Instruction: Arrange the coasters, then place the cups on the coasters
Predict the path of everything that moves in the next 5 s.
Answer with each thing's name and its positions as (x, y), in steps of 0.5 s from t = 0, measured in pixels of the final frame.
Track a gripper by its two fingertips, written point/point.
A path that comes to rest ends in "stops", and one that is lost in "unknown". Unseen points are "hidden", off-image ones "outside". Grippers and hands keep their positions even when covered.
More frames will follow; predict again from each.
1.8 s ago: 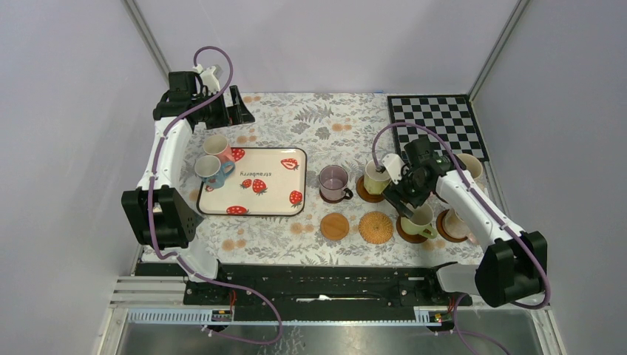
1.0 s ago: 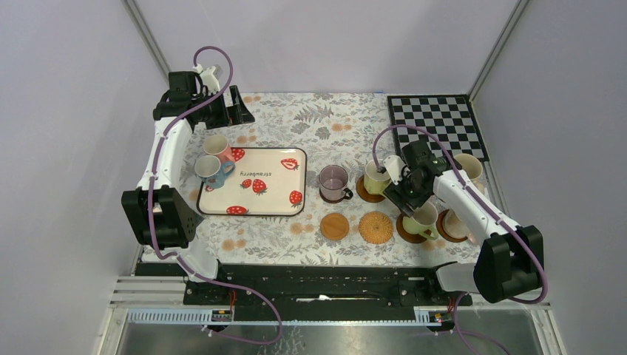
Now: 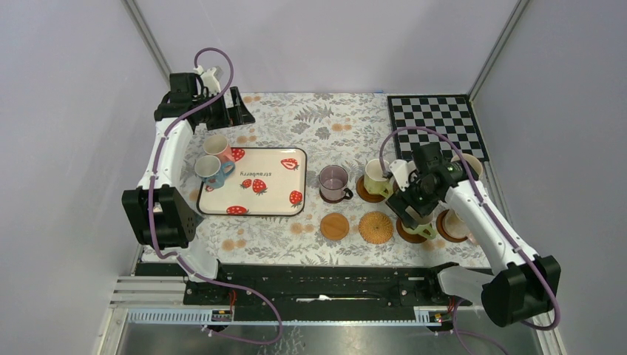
robot's right gripper: (405, 225)/(423, 205) (417, 238)/(436, 218) (427, 243)/(439, 230) (427, 238)/(435, 231) (430, 239)/(433, 236) (430, 241)/(434, 238) (434, 240)/(437, 238) (435, 239)/(438, 237) (435, 239)/(439, 236) (432, 244)/(447, 230) (419, 200)/(440, 181)

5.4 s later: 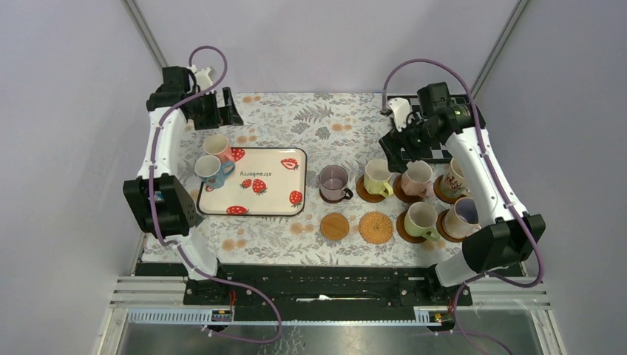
pink mug: (218, 150) (218, 150) (218, 150) (218, 150) (218, 150) (218, 150) (223, 150) (239, 156) (258, 167) (272, 180) (272, 180)
robot's left gripper: (218, 126)/(242, 122) (196, 136)/(218, 132) (227, 138)/(238, 152) (229, 146)/(228, 154) (230, 151)/(227, 160) (234, 152)/(230, 160) (234, 153)/(232, 157) (254, 155)/(252, 158) (279, 174)/(277, 177) (289, 182)/(285, 190) (296, 148)/(290, 174)
robot's right gripper: (390, 169)/(409, 152) (378, 166)/(396, 149) (375, 164)/(393, 147) (374, 164)/(392, 148) (374, 165)/(392, 149) (374, 165)/(392, 149) (374, 167)/(393, 151) (376, 168)/(394, 152) (377, 171)/(395, 154) (378, 172)/(396, 155) (373, 159)/(391, 142)

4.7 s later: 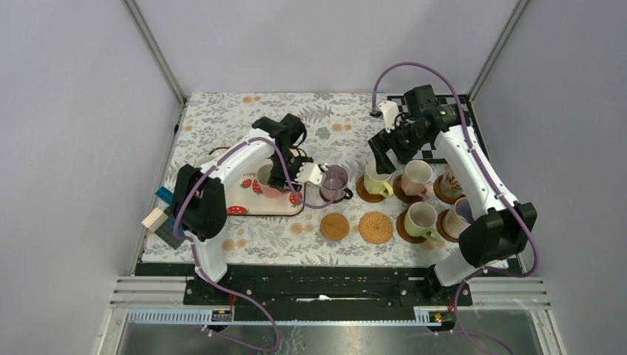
pink mug: (272, 180) (272, 180) (272, 180) (272, 180) (272, 181) (270, 183) (308, 176) (345, 183) (364, 193) (374, 200) (377, 210)
robot's left gripper: (291, 177)/(284, 191) (276, 119)/(284, 145) (204, 104)/(230, 103) (195, 118)/(222, 112) (187, 120)/(215, 112) (187, 121)/(215, 112) (197, 125)/(223, 117) (202, 120)/(226, 112) (205, 119)/(228, 110) stops
robot's right gripper: (377, 171)/(396, 155) (359, 150)/(376, 132) (303, 159)/(316, 140) (286, 185)/(294, 167) (279, 195)/(284, 181) (282, 189)/(283, 187) (319, 192)/(321, 189) (359, 195)/(361, 193) (381, 212)/(383, 210) (393, 213)/(395, 211) (391, 221)/(392, 218)

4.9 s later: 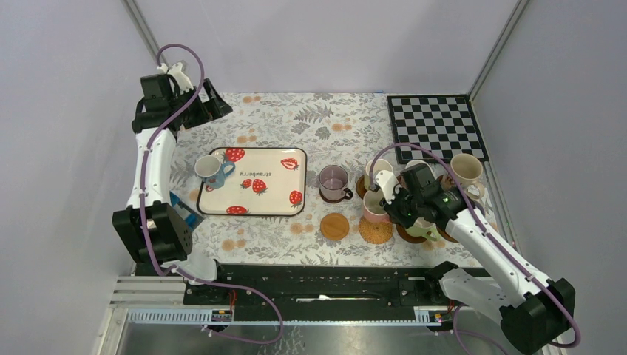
pink mug: (377, 207) (378, 217) stops
robot's right gripper: (391, 219)/(393, 217) (394, 228)/(395, 226) (394, 231)/(395, 228) (394, 231)/(396, 228) (391, 236)/(397, 224) (391, 228)/(396, 216) (396, 218)/(397, 216) (399, 219)/(399, 218) (400, 227)/(402, 222) stops

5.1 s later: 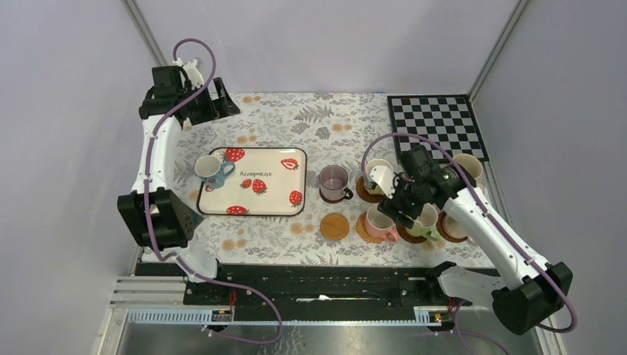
blue mug: (212, 171) (212, 171) (212, 171) (212, 172) (226, 172) (250, 178) (272, 184) (275, 187) stops
robot's left gripper: (215, 117)/(238, 110) (201, 135)/(224, 137) (221, 147)/(230, 162) (227, 164)/(230, 178) (239, 175)/(238, 178) (280, 183)/(279, 186) (289, 197)/(288, 199) (295, 180)/(288, 195) (284, 159)/(280, 179) (293, 180)/(284, 198) (292, 192)/(285, 202)
robot's right gripper: (396, 222)/(403, 203) (371, 186)/(382, 165) (362, 169)/(377, 150) (369, 154)/(388, 141) (372, 151)/(392, 138) (374, 149)/(394, 137) (375, 149)/(395, 137) (372, 147)/(392, 135) (365, 134)/(384, 122) (378, 121)/(399, 112) (398, 117)/(421, 111)

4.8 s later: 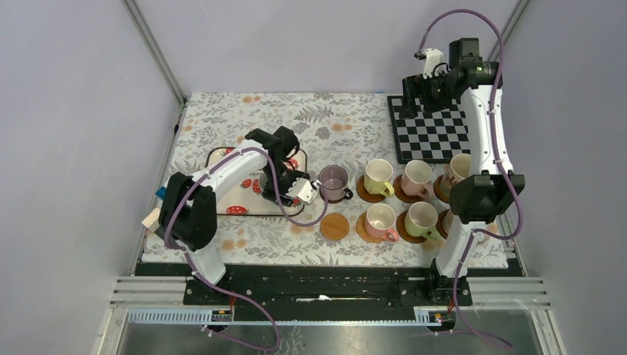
blue mug: (275, 187) (278, 192) (289, 198) hidden hidden hidden hidden hidden hidden hidden hidden
robot's left gripper: (291, 191)/(281, 205) (291, 197)/(289, 200) (302, 210)/(299, 212) (325, 226)/(322, 228) (337, 226)/(334, 229) (342, 231)/(339, 233) (343, 234)/(340, 236) (346, 235)/(338, 239) (350, 233)/(337, 241) (351, 233)/(339, 241) (352, 232)/(343, 239)
robot's right gripper: (399, 117)/(421, 110) (400, 116)/(422, 110) (407, 116)/(429, 110) (409, 125)/(432, 120) (412, 130)/(436, 125) (414, 133)/(437, 128) (413, 136)/(437, 132) stops

